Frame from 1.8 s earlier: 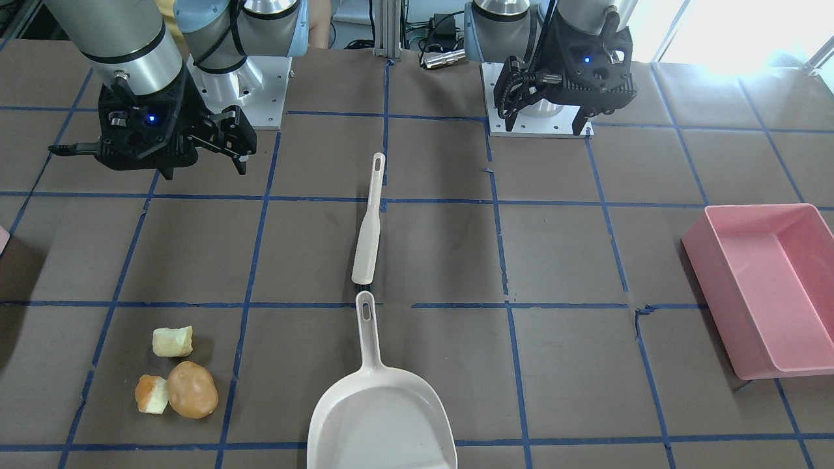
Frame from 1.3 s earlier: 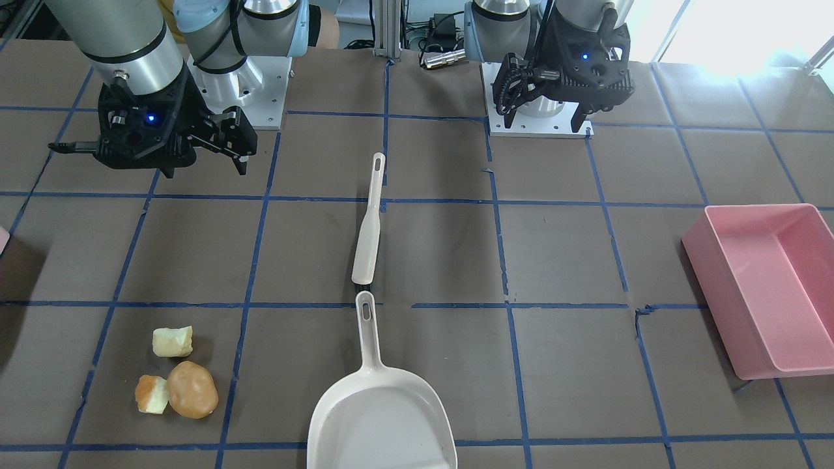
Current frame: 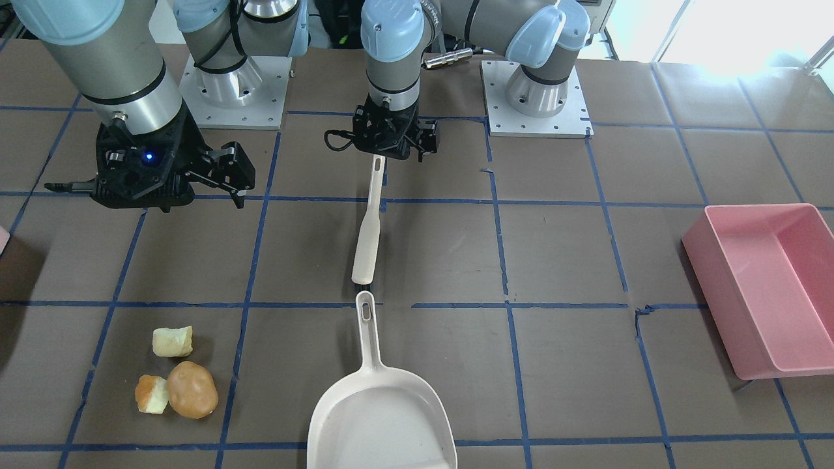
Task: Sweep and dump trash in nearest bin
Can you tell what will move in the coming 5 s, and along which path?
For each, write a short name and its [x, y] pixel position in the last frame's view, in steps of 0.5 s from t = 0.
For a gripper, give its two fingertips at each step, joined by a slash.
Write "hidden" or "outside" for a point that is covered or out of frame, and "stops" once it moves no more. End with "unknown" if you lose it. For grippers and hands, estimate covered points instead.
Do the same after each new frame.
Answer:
white hand brush: [369, 225] [369, 225] [366, 227] [357, 230] [369, 224] [383, 217] [400, 210] [430, 208] [455, 207] stops
robot's left gripper: [419, 158]/[375, 149] [398, 173]/[357, 165] [398, 174]/[359, 165] [388, 173]/[371, 169] [385, 168]/[373, 165] [399, 152]/[386, 149] [418, 145]/[404, 143] [459, 141]/[444, 140] stops
robot's right gripper: [240, 204]/[173, 208] [241, 220]/[174, 224] [251, 218]/[184, 223] [254, 220]/[187, 226] [254, 221]/[187, 226] [255, 221]/[189, 227] [257, 221]/[191, 227] [271, 226]/[206, 234] [326, 249]/[267, 263] [360, 289]/[306, 304] [395, 320]/[345, 333]

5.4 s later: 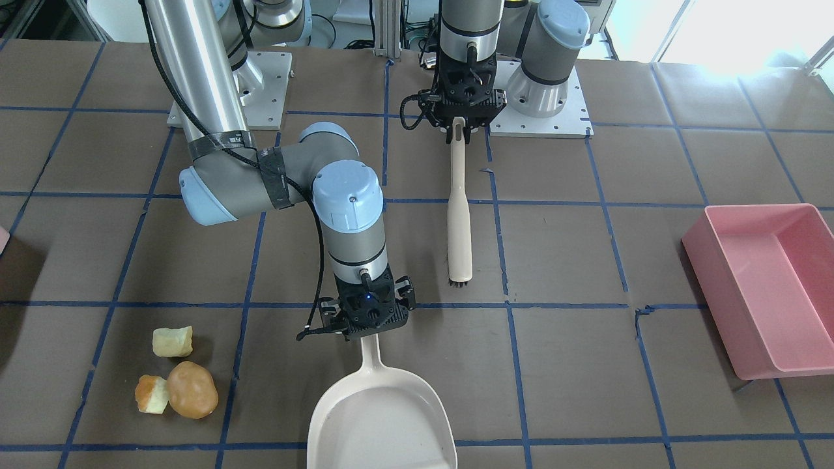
white dustpan: [380, 409] [380, 409] [380, 409] [380, 409] [375, 411] [358, 415] [335, 419] [240, 408] [164, 396] [119, 383] [74, 369]
robot's right gripper: [397, 323]/[350, 336] [391, 319]/[347, 330] [385, 310]/[346, 319] [385, 309]/[349, 318] [378, 310]/[357, 315] [365, 312]/[346, 317] [318, 322]/[298, 328] [223, 316]/[201, 326] [68, 295]/[45, 311] outside outside

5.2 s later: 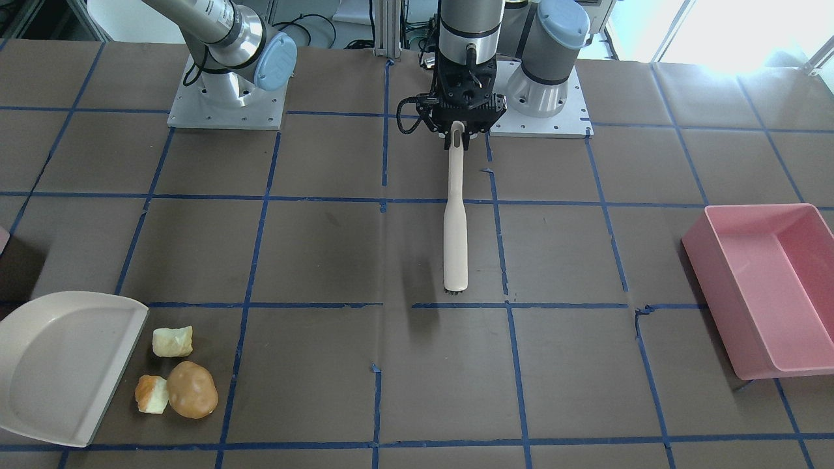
white hand brush: [456, 211] [456, 211] [446, 221] [429, 237] [406, 254] [368, 274] [330, 294] [301, 308] [281, 318] [261, 327] [251, 328]
white dustpan: [55, 363] [60, 367] [64, 370] [65, 373] [67, 376] [70, 376] [73, 377] stops
robot's left gripper: [463, 147]/[448, 147] [464, 147]/[448, 146] [461, 151]/[446, 151] [441, 170]/[425, 170] [420, 185]/[404, 184] [387, 199]/[371, 197] [351, 220]/[335, 218] [313, 247]/[297, 246] [286, 254]/[270, 252] [281, 261]/[265, 260] [272, 263]/[256, 264]

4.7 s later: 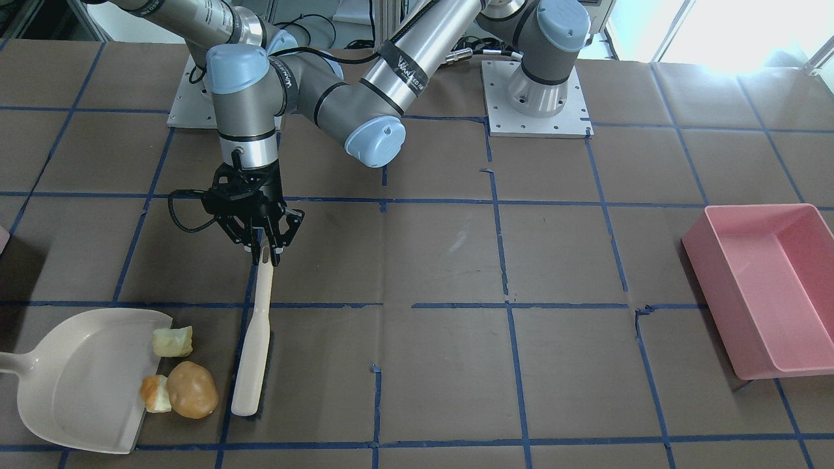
white hand brush: [255, 330] [249, 327] [242, 324] [235, 321] [233, 318] [237, 320] [232, 324] [225, 327] [216, 330] [205, 333] [199, 334]
brown potato: [192, 390] [192, 390] [192, 390] [192, 390] [192, 390] [193, 390] [193, 390] [192, 390] [187, 392] [181, 395] [156, 409]
robot's left gripper: [276, 265]/[260, 264] [274, 261]/[258, 262] [271, 257]/[255, 259] [238, 259]/[222, 261] [234, 256]/[218, 260] [233, 261]/[217, 265] [230, 265]/[214, 269] [227, 266]/[211, 269] [223, 266]/[207, 268] [216, 267]/[200, 268] [216, 267]/[200, 268]

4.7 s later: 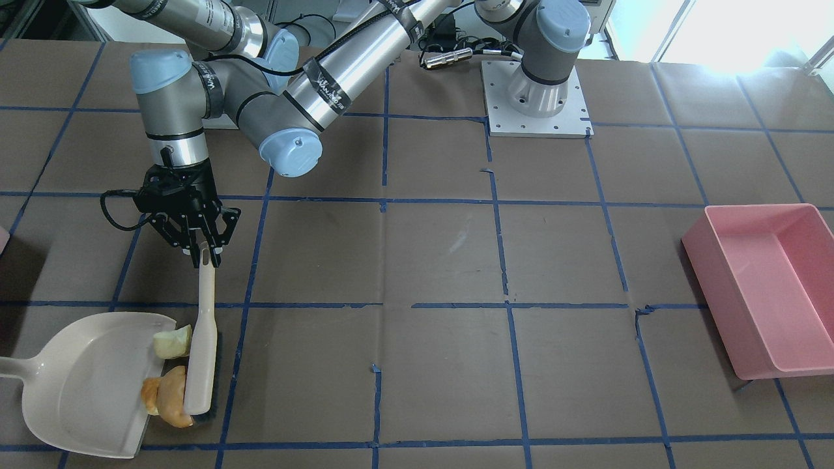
white hand brush: [202, 334] [197, 334] [191, 333] [179, 333] [167, 331] [154, 327] [142, 322] [138, 319] [162, 326] [178, 350] [187, 387]
brown potato: [179, 396] [145, 415] [126, 429] [135, 434] [143, 438] stops
pale yellow food chunk: [173, 343] [173, 343] [170, 342] [165, 342] [154, 339] [131, 334] hidden hidden [130, 336] stops
orange-crusted bread piece: [154, 395] [147, 397] [141, 398] [137, 396] [128, 393] [110, 389] [103, 387] stops
robot's left gripper: [216, 267]/[200, 268] [214, 267]/[198, 267] [211, 265]/[195, 265] [208, 264]/[193, 262] [203, 263]/[189, 260] [199, 261]/[186, 257] [192, 260]/[180, 254] [181, 243]/[169, 237] [194, 235]/[178, 232] [227, 279]/[208, 277] [232, 335]/[214, 333]

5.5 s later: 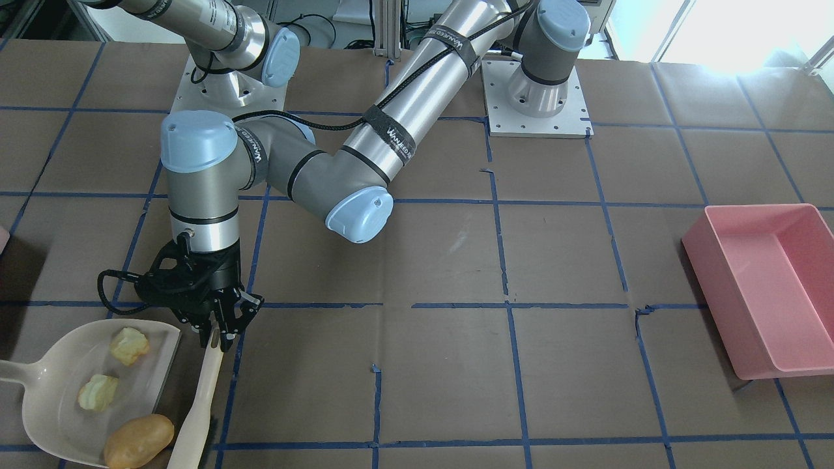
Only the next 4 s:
white hand brush: [195, 423] [193, 420] [184, 408] [158, 381] [139, 353] [253, 326] [360, 296] [387, 231] [373, 219]
brown potato: [139, 442] [139, 442] [130, 438] [105, 427] [81, 416] [83, 417] [84, 419] [76, 423] [66, 422]
orange-crusted bread piece: [98, 392] [98, 392] [97, 391] [88, 387] [81, 383] [81, 383] [80, 383] [75, 389] [66, 385]
robot's left gripper: [226, 350]/[208, 346] [232, 347]/[216, 342] [225, 335]/[210, 329] [192, 295]/[178, 288] [189, 284]/[175, 276] [271, 301]/[255, 295] [384, 227]/[368, 225] [398, 170]/[383, 169] [383, 158]/[368, 157]

